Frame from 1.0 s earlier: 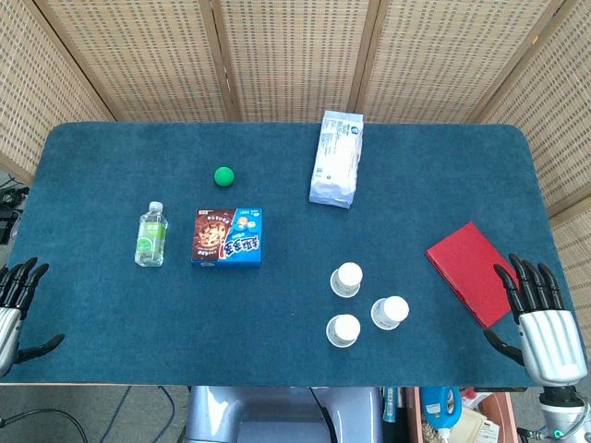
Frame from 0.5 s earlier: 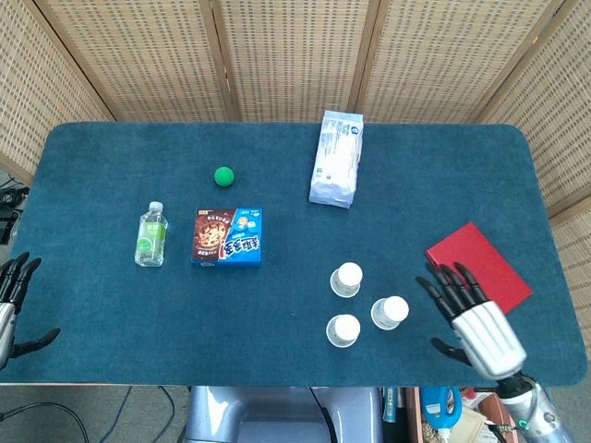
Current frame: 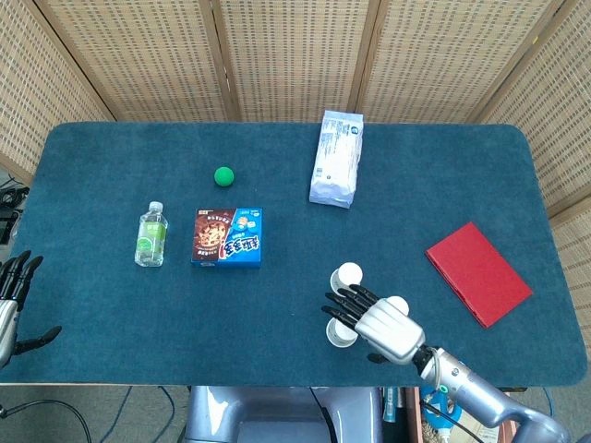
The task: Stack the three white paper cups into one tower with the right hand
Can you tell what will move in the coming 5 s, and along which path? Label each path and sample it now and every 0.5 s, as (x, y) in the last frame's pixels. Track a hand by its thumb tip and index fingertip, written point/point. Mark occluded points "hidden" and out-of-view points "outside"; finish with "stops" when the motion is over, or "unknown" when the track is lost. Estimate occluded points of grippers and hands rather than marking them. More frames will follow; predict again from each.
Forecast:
white paper cup: (344, 330) (344, 330) (343, 330) (339, 329) (334, 329) (333, 297) (341, 269) (344, 271) (347, 278) stops
right robot hand: (368, 356)/(322, 308) (351, 351)/(310, 307) (344, 344)/(321, 317) (340, 343)/(320, 320) (335, 343)/(318, 322) (335, 312)/(319, 291) (340, 283)/(327, 261) (342, 284)/(328, 262) (347, 288)/(331, 267) (365, 308)/(328, 258) (388, 333)/(355, 293)

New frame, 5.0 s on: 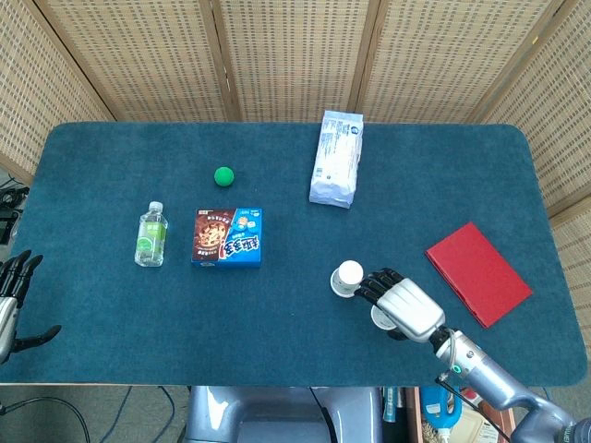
white paper cup: (390, 313) (390, 313) (390, 314) (388, 312) (376, 303) (356, 284) (344, 275) (345, 270) (350, 269) (350, 274) (348, 276)
right robot hand: (388, 333)/(355, 293) (406, 333)/(378, 295) (404, 326)/(384, 295) (402, 324)/(385, 296) (392, 318)/(374, 289) (370, 298)/(353, 269) (357, 287)/(342, 257) (357, 280)/(342, 253) (362, 280)/(347, 252) (366, 283)/(346, 252) (379, 290)/(350, 241)

